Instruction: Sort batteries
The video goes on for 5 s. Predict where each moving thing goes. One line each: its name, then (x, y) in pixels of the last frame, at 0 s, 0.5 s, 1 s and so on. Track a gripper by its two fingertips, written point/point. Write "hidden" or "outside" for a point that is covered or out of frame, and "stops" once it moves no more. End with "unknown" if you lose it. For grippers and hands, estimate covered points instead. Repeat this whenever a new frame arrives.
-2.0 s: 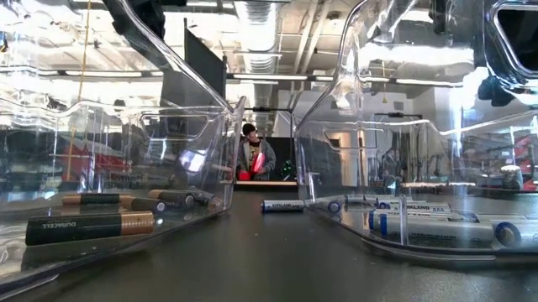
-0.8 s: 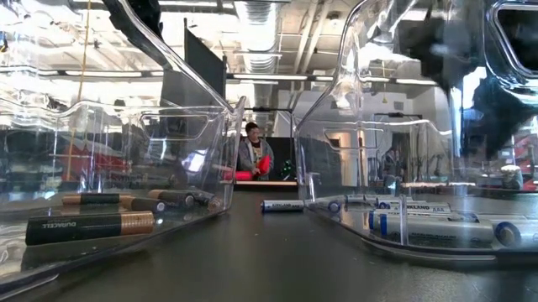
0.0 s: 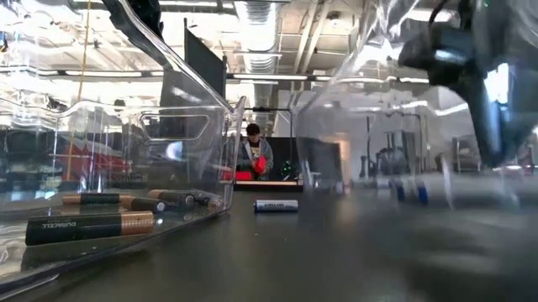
clear plastic bin with silver batteries: (427, 105) (405, 82) (350, 147) (340, 159) (341, 164) stops
left gripper: (165, 69)/(171, 64) (169, 69)/(175, 65) (171, 74)/(179, 70) stops
right gripper: (491, 166)/(499, 166) (426, 127)/(431, 127) (375, 160)/(379, 161) (367, 173)/(371, 174) (367, 180)/(372, 180) (366, 142)/(388, 146) (395, 83)/(410, 96) (465, 86)/(470, 88) (433, 138)/(457, 134) (386, 158)/(392, 160) (306, 190)/(316, 198)

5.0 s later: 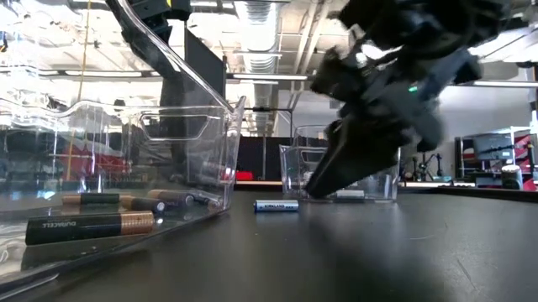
silver and blue Kirkland battery: (276, 206) (276, 206) (276, 206) (298, 182) (331, 108) (329, 66) (322, 110) (330, 165) (329, 187) (329, 193) (329, 194)
right gripper: (306, 190)/(316, 198) (270, 202)/(276, 211) (273, 204)/(278, 210) (296, 181)/(300, 186) (330, 105)/(333, 110) (328, 63)/(331, 67) (318, 110)/(323, 112) (328, 166)/(332, 167) (327, 187)/(332, 188) (325, 190)/(333, 191) (331, 158)/(342, 162)

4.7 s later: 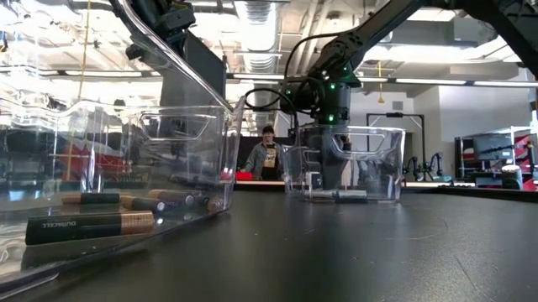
clear plastic bin with black and copper batteries: (111, 151) (111, 151) (111, 151) (111, 151) (111, 151) (111, 151) (111, 151) (111, 151) (110, 151) (108, 150) (109, 124)
left gripper: (172, 74)/(184, 69) (173, 74)/(185, 69) (173, 75)/(185, 70) (171, 81)/(188, 72) (145, 83)/(168, 70) (110, 86)/(97, 85) (70, 87)/(20, 98) (23, 121)/(0, 117) (4, 152)/(0, 142) (2, 159)/(0, 155) (15, 143)/(9, 139)
right gripper: (324, 190)/(335, 191) (335, 136)/(346, 142) (345, 83)/(358, 92) (418, 74)/(435, 90) (456, 91)/(469, 108) (465, 96)/(472, 112) (468, 96)/(472, 111) (467, 93)/(470, 109) stops

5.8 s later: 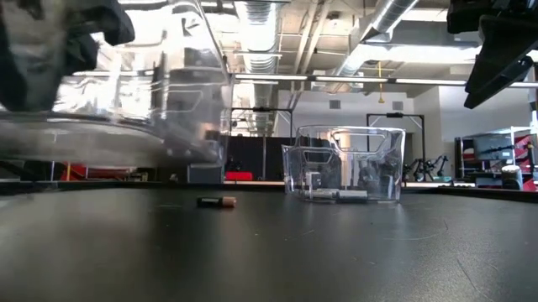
clear plastic bin with black and copper batteries: (111, 82) (144, 110) (177, 138) (188, 154) (192, 159) stops
left gripper: (35, 117)/(24, 112) (90, 137)/(82, 133) (145, 156)/(141, 154) (160, 171)/(156, 170) (166, 174)/(163, 173) (163, 173)/(173, 171) (159, 156)/(181, 153) (174, 107)/(188, 102) (187, 59)/(200, 46) (198, 37)/(206, 21) (213, 131)/(226, 116)
right gripper: (466, 91)/(467, 107) (462, 89)/(465, 106) (458, 87)/(463, 105) (457, 86)/(462, 105) (456, 86)/(462, 105) (456, 86)/(463, 105) (452, 88)/(460, 107) (432, 97)/(445, 112) (429, 98)/(441, 113) (436, 98)/(445, 112) (447, 96)/(452, 112)

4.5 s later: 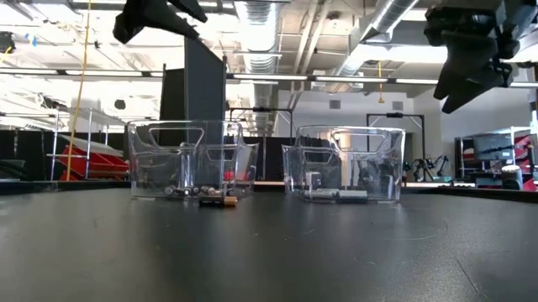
black and copper Duracell battery: (218, 202) (218, 202) (218, 202) (218, 202) (218, 202) (218, 202) (218, 202) (219, 202) (219, 202) (225, 200) (246, 173)
left gripper: (198, 37)/(206, 21) (213, 131)/(226, 116) (253, 132)/(273, 112) (233, 152)/(241, 144) (221, 174)/(227, 168) (210, 197)/(218, 191) (216, 208)/(217, 201) (229, 210)/(222, 202) (230, 208)/(225, 203) (236, 206)/(233, 201) (256, 181)/(254, 175)
right gripper: (436, 98)/(445, 112) (447, 96)/(452, 112) (449, 95)/(456, 112) (444, 93)/(452, 110) (440, 92)/(449, 109) (435, 91)/(445, 109) (435, 99)/(446, 116) (439, 109)/(451, 126) (447, 106)/(457, 124) (471, 97)/(477, 120) (494, 93)/(494, 118)

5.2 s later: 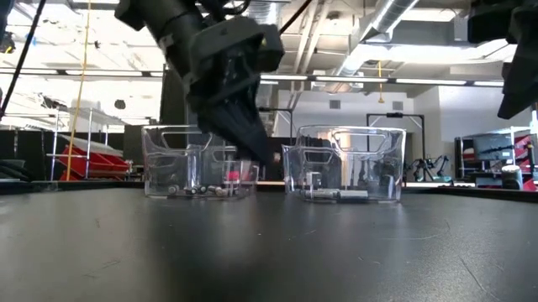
black and copper Duracell battery: (258, 156) (245, 158) (232, 160) (221, 165) (219, 182) (219, 189) stops
left gripper: (268, 165)/(266, 159) (251, 165)/(251, 160) (235, 165)/(236, 161) (220, 168)/(224, 165) (218, 184)/(222, 182) (215, 189)/(223, 187) (211, 179)/(222, 177) (211, 148)/(222, 144) (215, 107)/(223, 101) (209, 76)/(213, 68) (165, 88)/(161, 77)
right gripper: (504, 92)/(500, 118) (477, 99)/(480, 121) (449, 105)/(461, 124) (427, 111)/(444, 127) (423, 111)/(441, 127) (421, 111)/(439, 128) (430, 112)/(443, 129) (442, 118)/(450, 131) (451, 127)/(457, 135) (459, 134)/(463, 138) (458, 134)/(462, 138)

